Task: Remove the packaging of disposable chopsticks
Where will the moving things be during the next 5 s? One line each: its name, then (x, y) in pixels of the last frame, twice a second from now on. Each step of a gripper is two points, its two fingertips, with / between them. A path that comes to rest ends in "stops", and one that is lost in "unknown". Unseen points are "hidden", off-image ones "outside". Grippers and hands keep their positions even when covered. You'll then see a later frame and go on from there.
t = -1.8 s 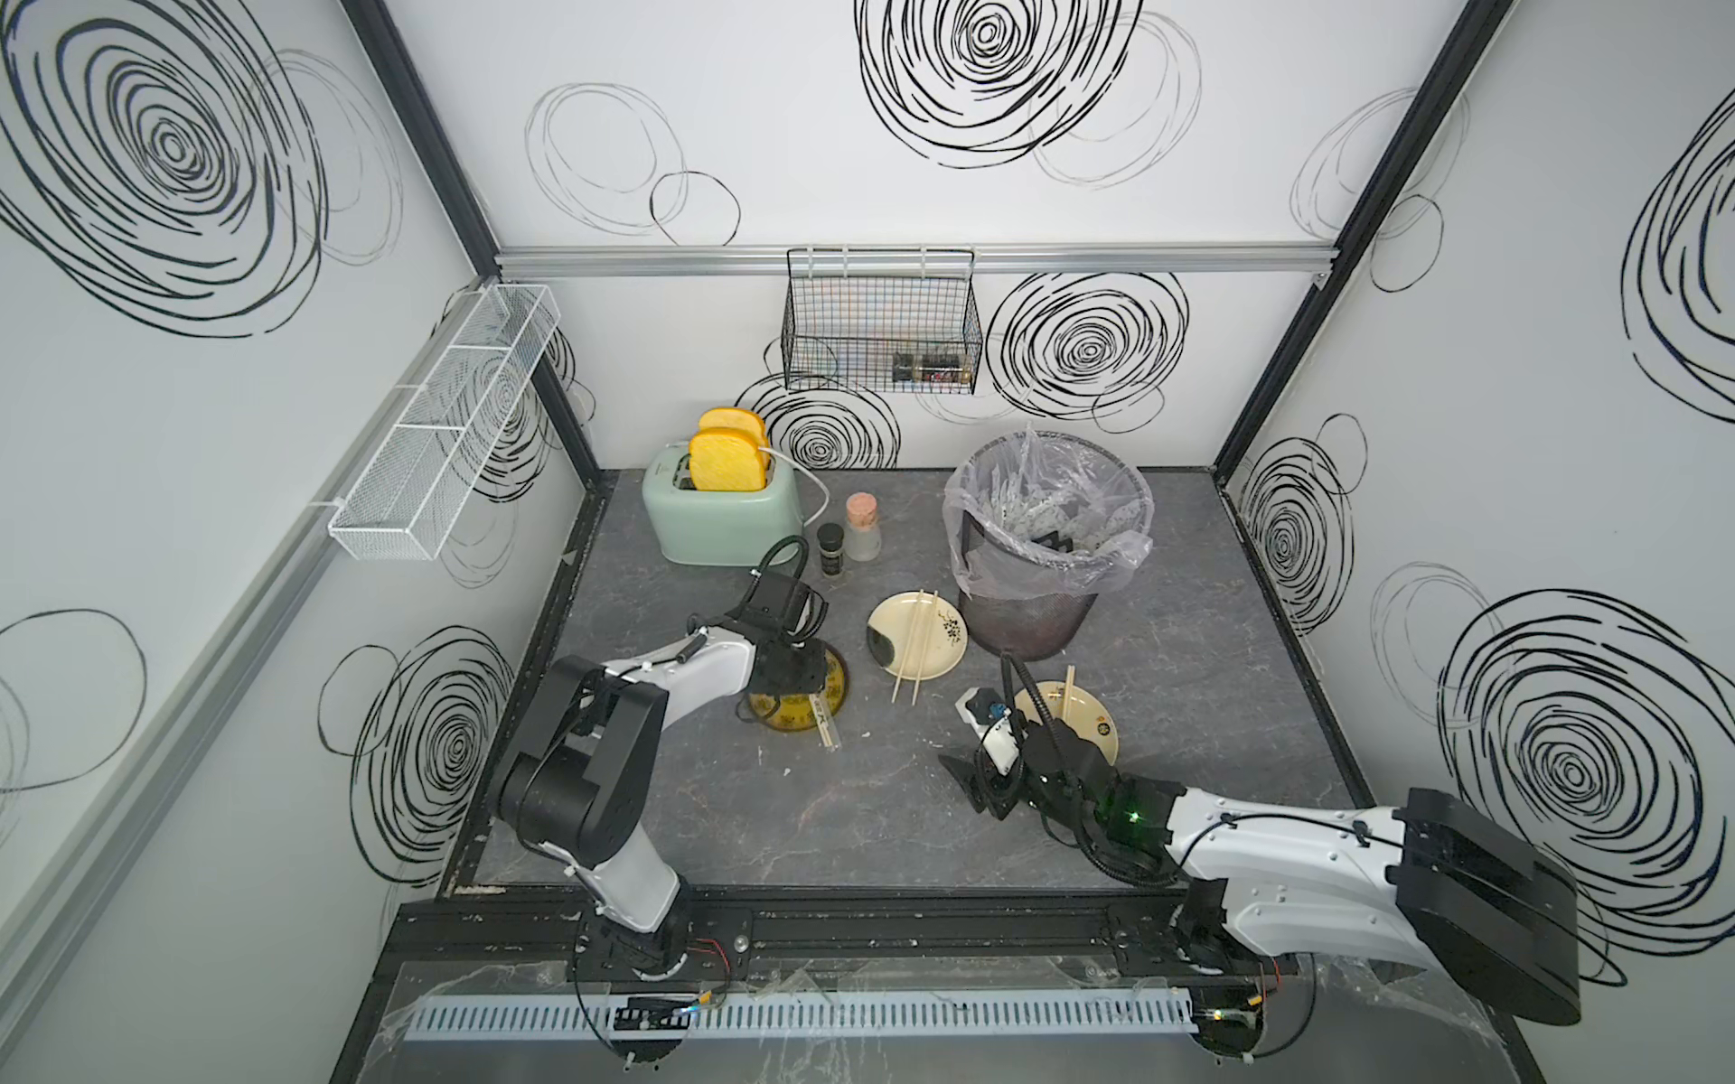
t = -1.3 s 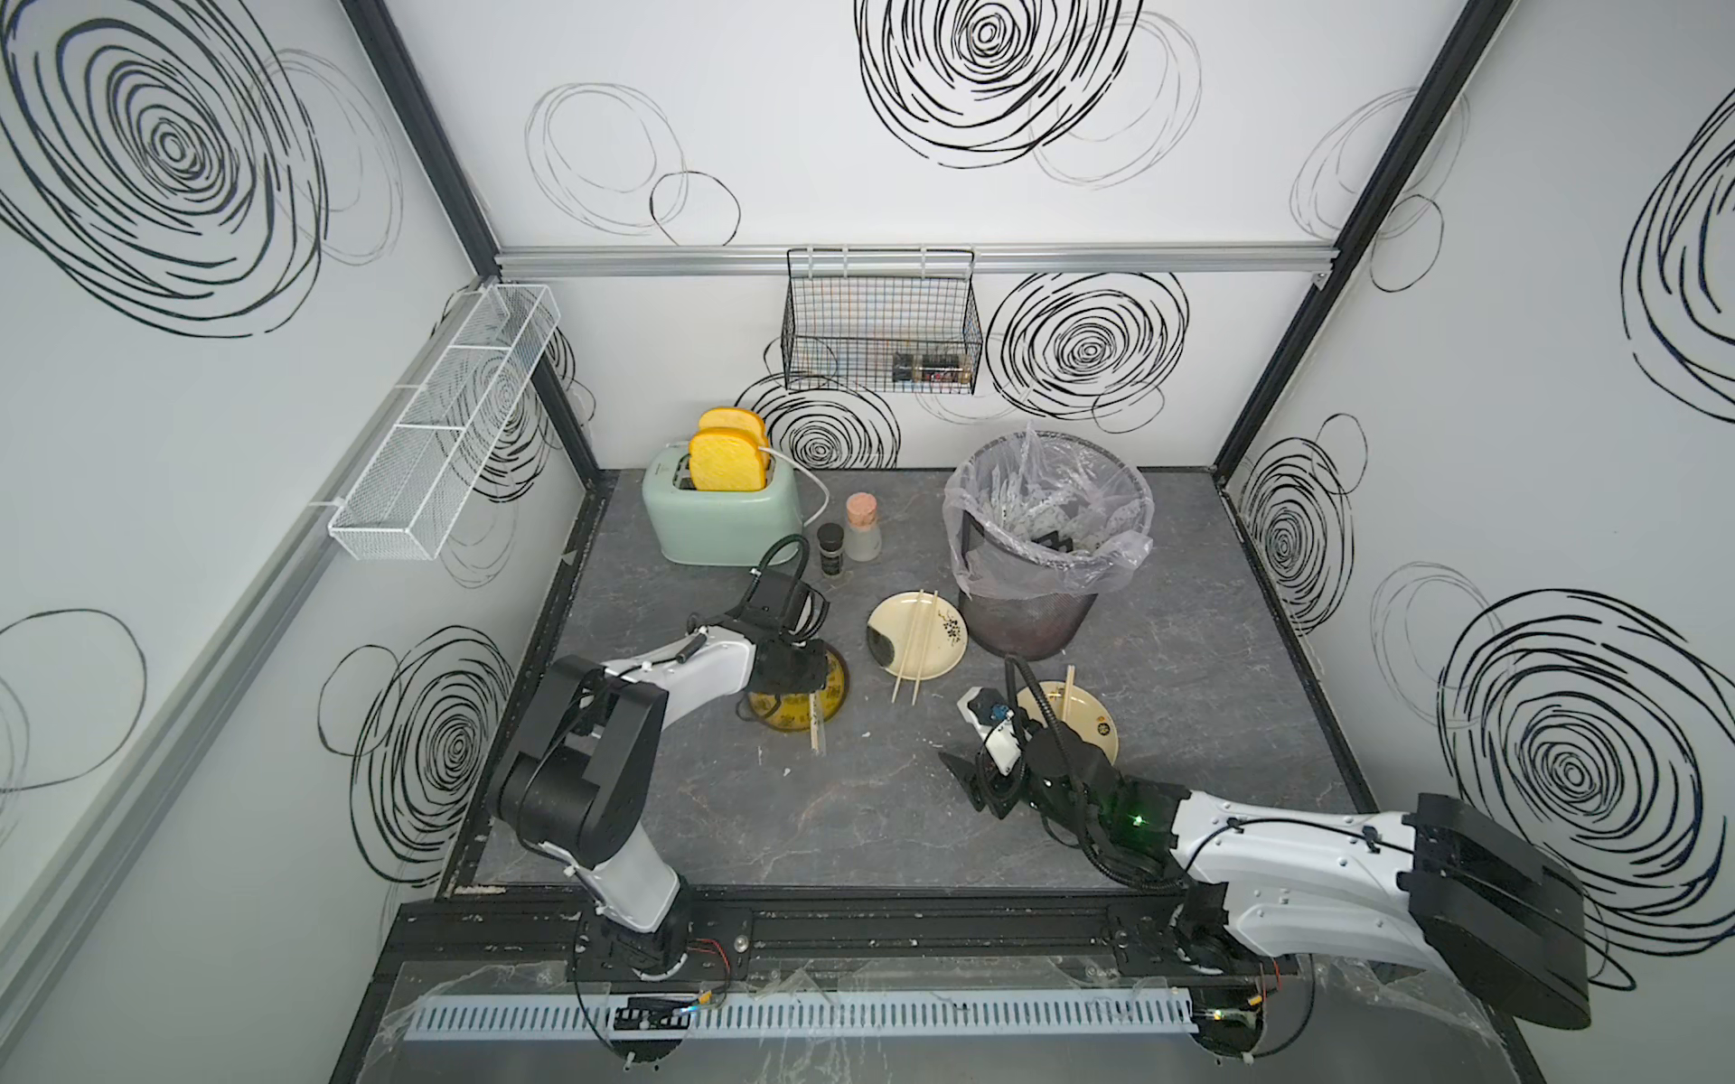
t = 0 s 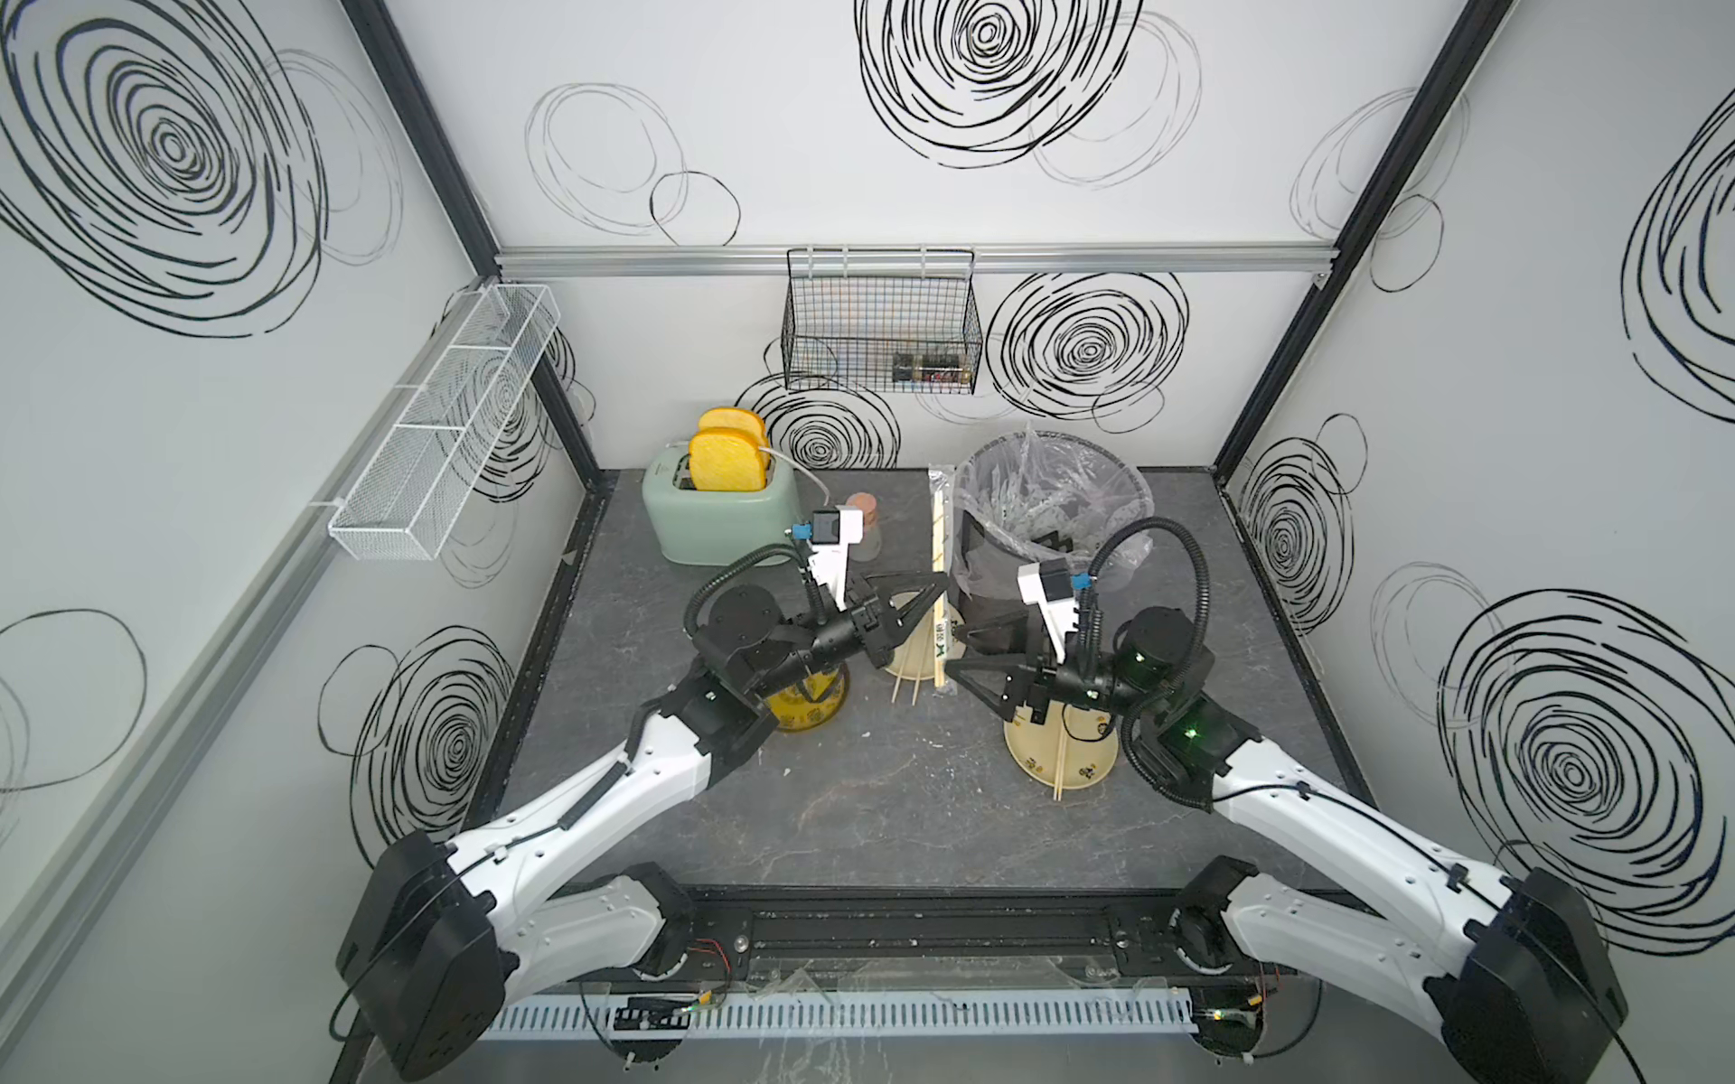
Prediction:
pair of wooden chopsticks: (938, 577) (951, 610) (951, 602) (943, 620) (933, 631) (924, 640) (921, 639) (926, 623) (927, 618) (919, 645) (922, 661)
clear plastic chopstick wrapper: (938, 577) (951, 607) (951, 599) (945, 615) (936, 630) (927, 644) (923, 647) (927, 631) (927, 629) (922, 664) (924, 680)
robot's left gripper: (944, 576)/(944, 576) (957, 606)/(958, 607) (940, 589)/(957, 603) (935, 524)/(948, 539) (944, 551)/(945, 551) (922, 601)/(923, 603) (918, 627)/(927, 637) (908, 537)/(930, 558) (928, 563)/(930, 565) (921, 599)/(922, 599) (923, 618)/(924, 619)
robot's right gripper: (946, 665)/(955, 633) (939, 662)/(940, 651) (936, 659)/(937, 657) (930, 675)/(930, 673) (930, 673)/(930, 671) (919, 687)/(919, 685) (916, 671)/(917, 669) (917, 667)/(917, 665) (918, 664)/(919, 662) (917, 686)/(917, 684) (918, 700)/(918, 698)

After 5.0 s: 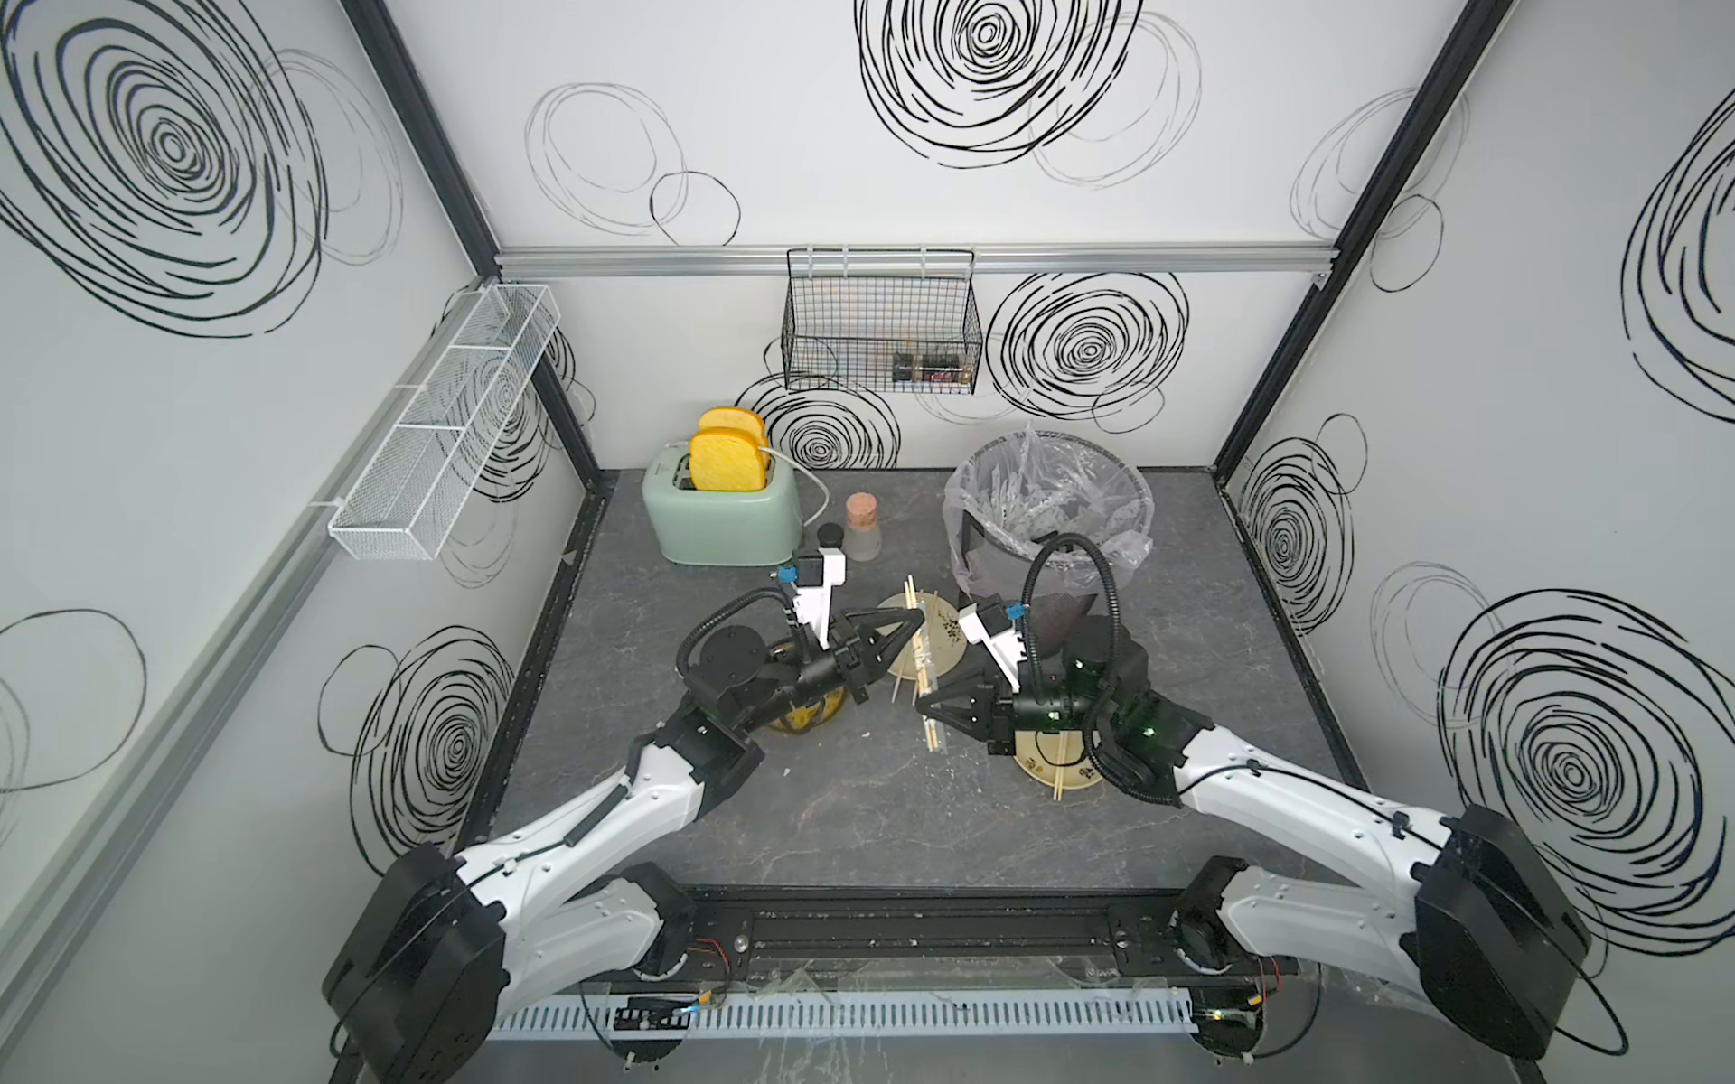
pair of wooden chopsticks: (922, 661) (922, 669) (930, 659) (930, 653) (931, 640) (932, 626) (932, 620) (928, 620) (920, 625) (913, 622) (904, 616)
robot's left gripper: (923, 618)/(924, 619) (924, 626)/(925, 627) (939, 652)/(942, 654) (941, 667)/(952, 678) (915, 586)/(941, 607) (934, 600)/(942, 607) (942, 640)/(946, 644) (904, 591)/(928, 609) (911, 562)/(929, 579) (924, 577)/(924, 577) (911, 563)/(911, 563)
robot's right gripper: (918, 700)/(918, 698) (918, 706)/(918, 705) (920, 697)/(920, 696) (921, 692)/(922, 690) (920, 671)/(921, 669) (921, 667)/(921, 665) (920, 663)/(920, 661) (916, 662)/(916, 660) (910, 670)/(910, 668) (904, 670)/(905, 668) (910, 690)/(914, 677)

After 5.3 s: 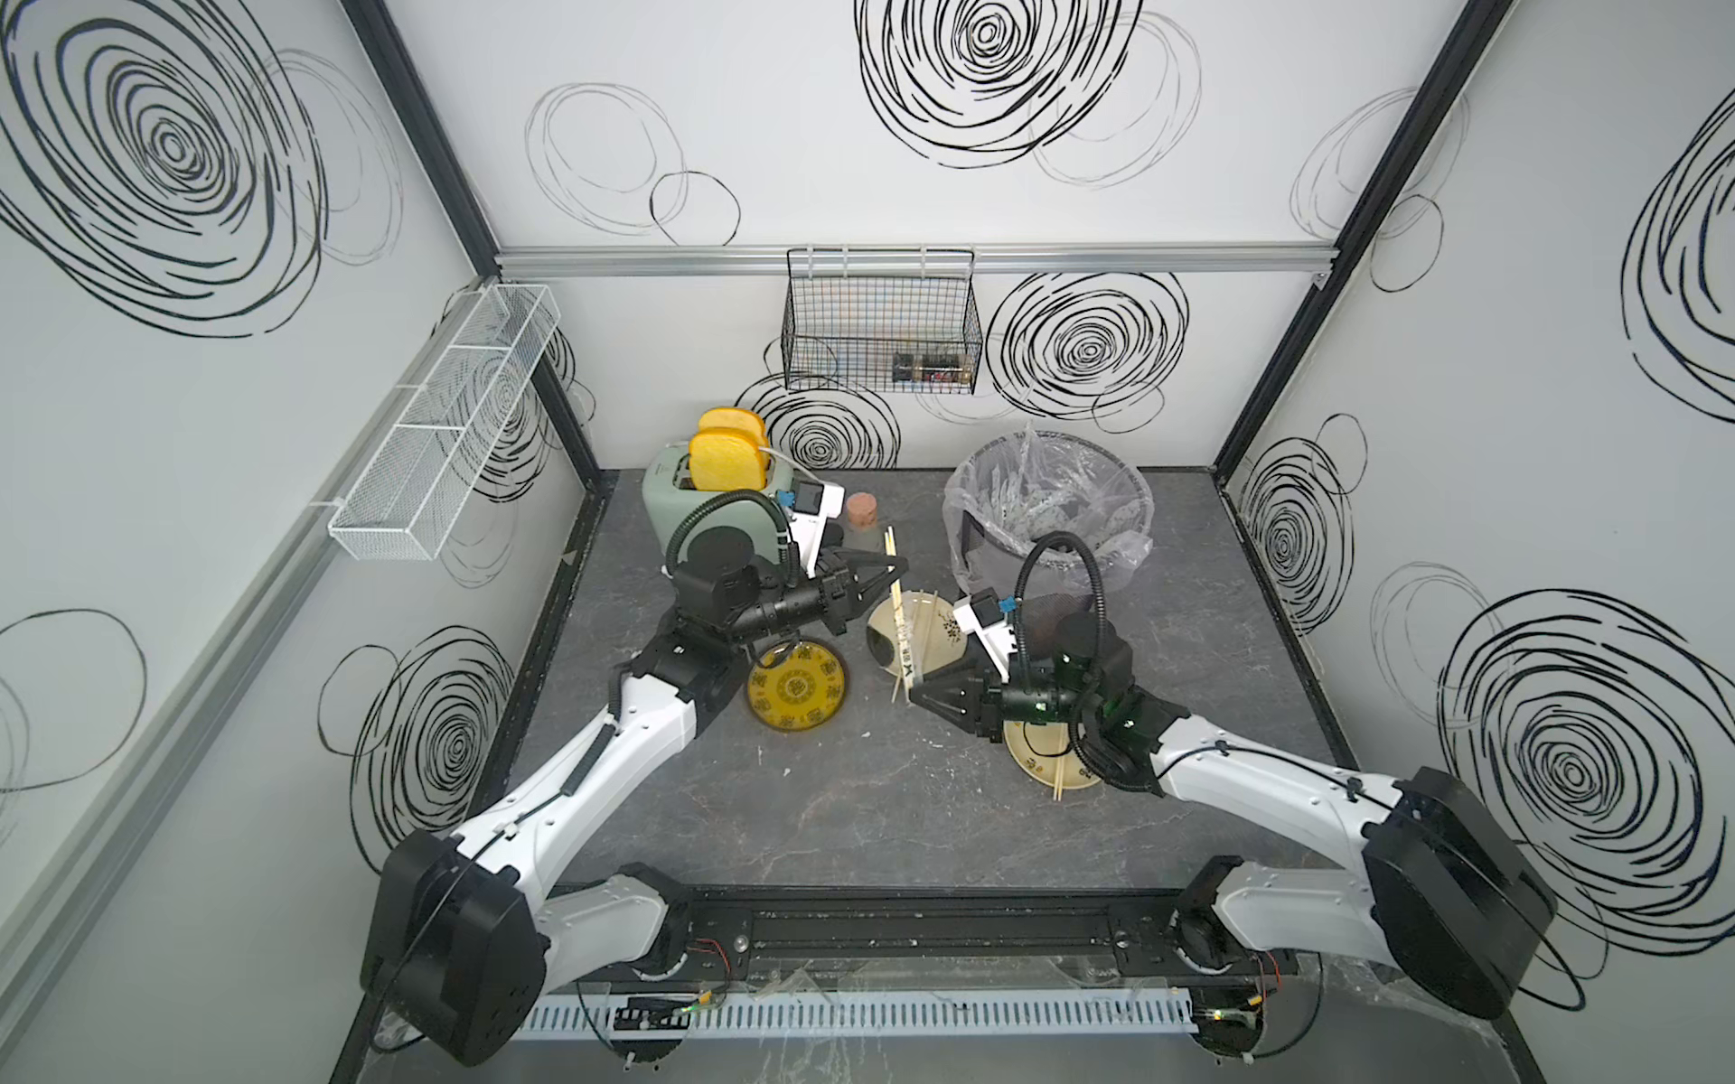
clear plastic chopstick wrapper: (903, 656) (900, 660) (905, 681) (905, 683) (907, 691) (908, 702) (910, 713) (912, 722) (913, 731) stops
robot's right gripper: (910, 695)/(913, 686) (909, 712)/(910, 711) (917, 745)/(917, 743) (914, 698)/(924, 673) (901, 711)/(903, 707) (908, 744)/(909, 742) (896, 720)/(907, 691) (893, 705)/(897, 694) (906, 730)/(907, 728) (896, 727)/(906, 704) (891, 705)/(897, 692)

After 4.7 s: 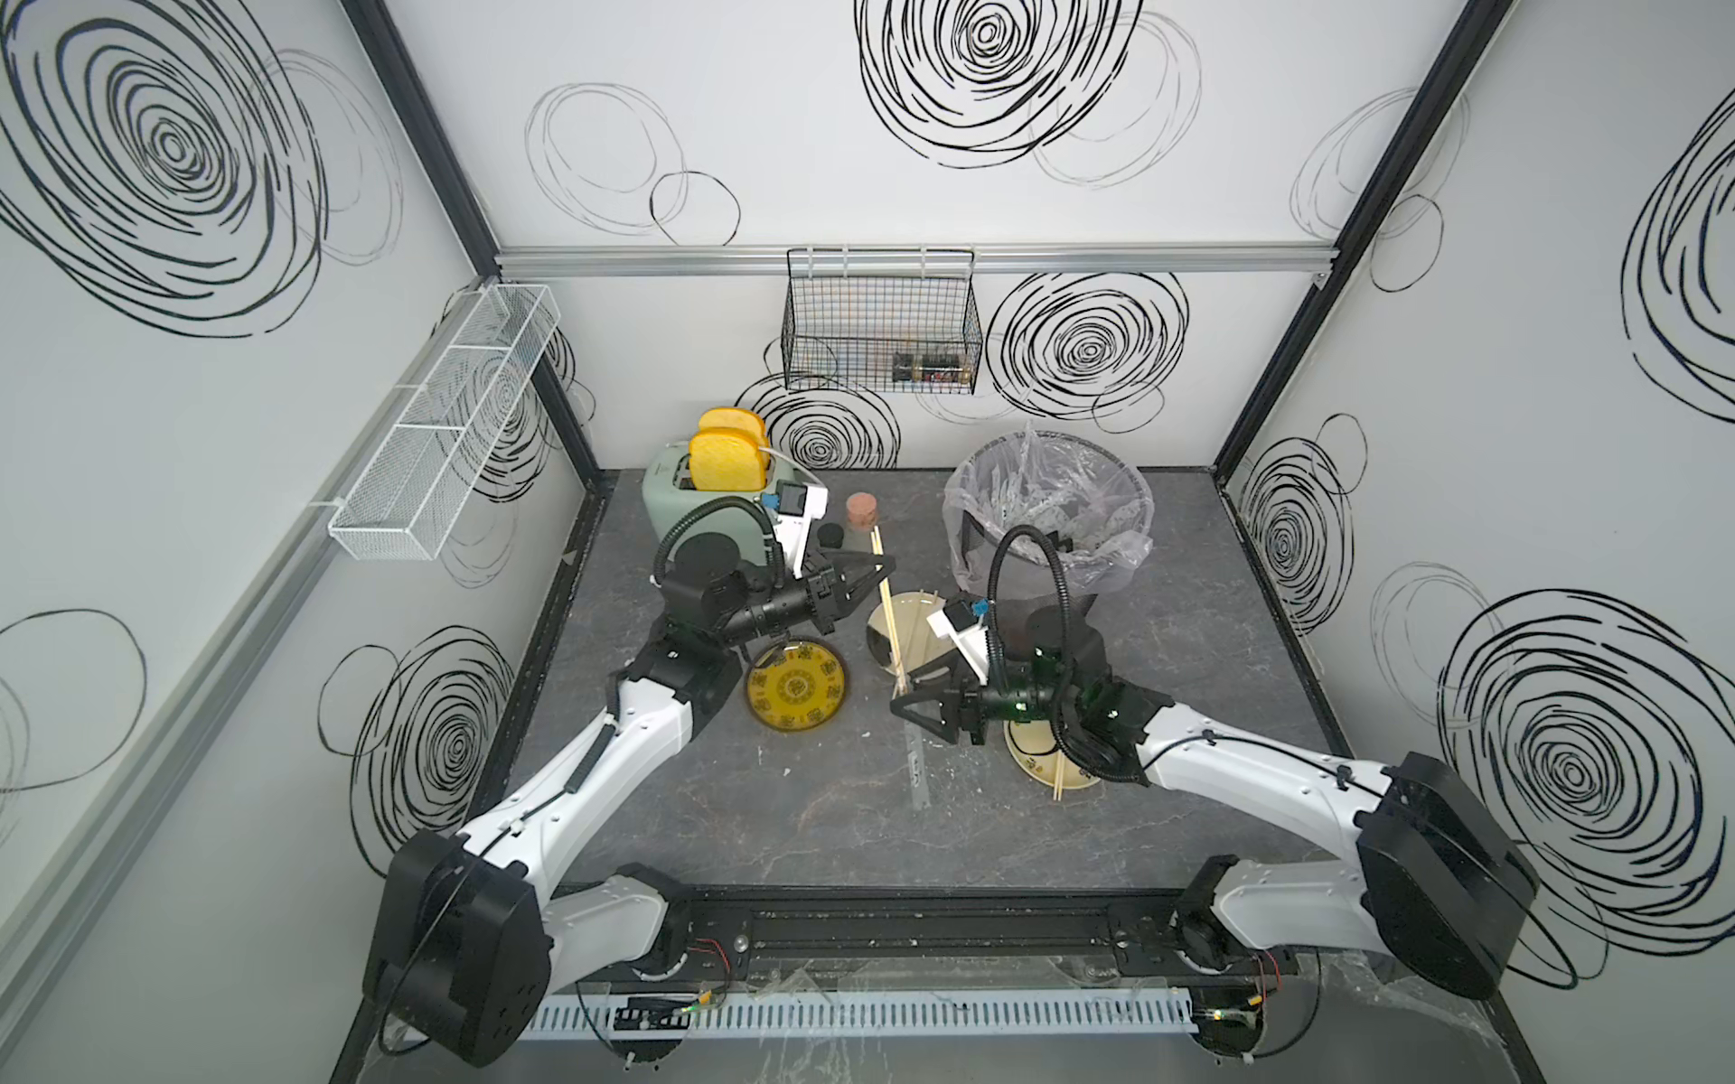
clear plastic chopstick wrapper: (911, 740) (927, 740) (946, 780) (969, 664) (1005, 568) (1057, 496) (1051, 523) (1040, 535) (1032, 539) stops
robot's right gripper: (890, 708)/(900, 685) (896, 710)/(898, 705) (915, 737)/(916, 737) (948, 657)/(949, 656) (1015, 449)/(1016, 448) (1061, 410)/(1063, 410) (1045, 464)/(1047, 463) (1027, 522)/(1028, 521) (1011, 540)/(1041, 527) (1026, 469)/(1076, 449) (1018, 570)/(1060, 537)

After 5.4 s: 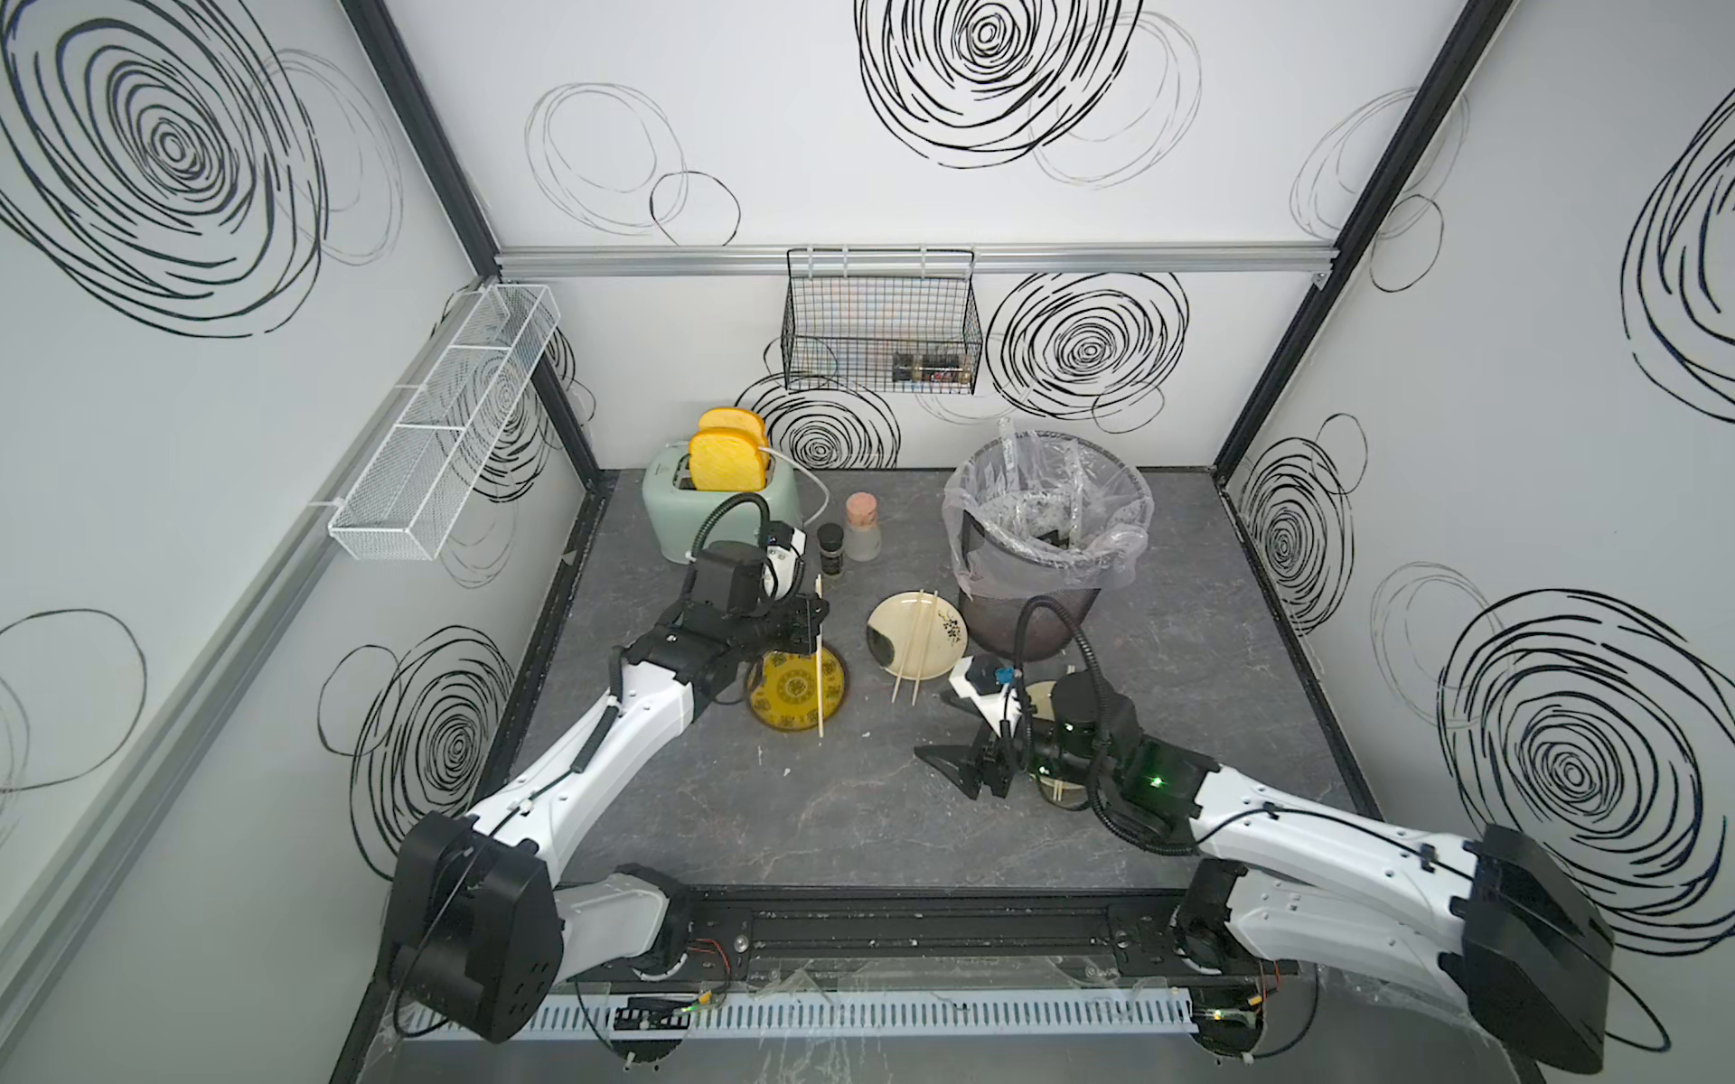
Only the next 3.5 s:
pair of wooden chopsticks: (819, 659) (786, 686) stops
robot's left gripper: (825, 608)/(825, 608) (799, 634)/(799, 634) (806, 644)/(809, 644) (803, 643)/(815, 645) (800, 633)/(823, 637) (794, 585)/(820, 586) (691, 633)/(728, 628) (688, 638)/(720, 637)
robot's right gripper: (916, 748)/(941, 698) (900, 765)/(925, 718) (899, 769)/(923, 722) (899, 769)/(924, 721) (930, 718)/(967, 679) (1143, 642)/(1198, 664) (1151, 632)/(1212, 651) (1129, 616)/(1194, 626)

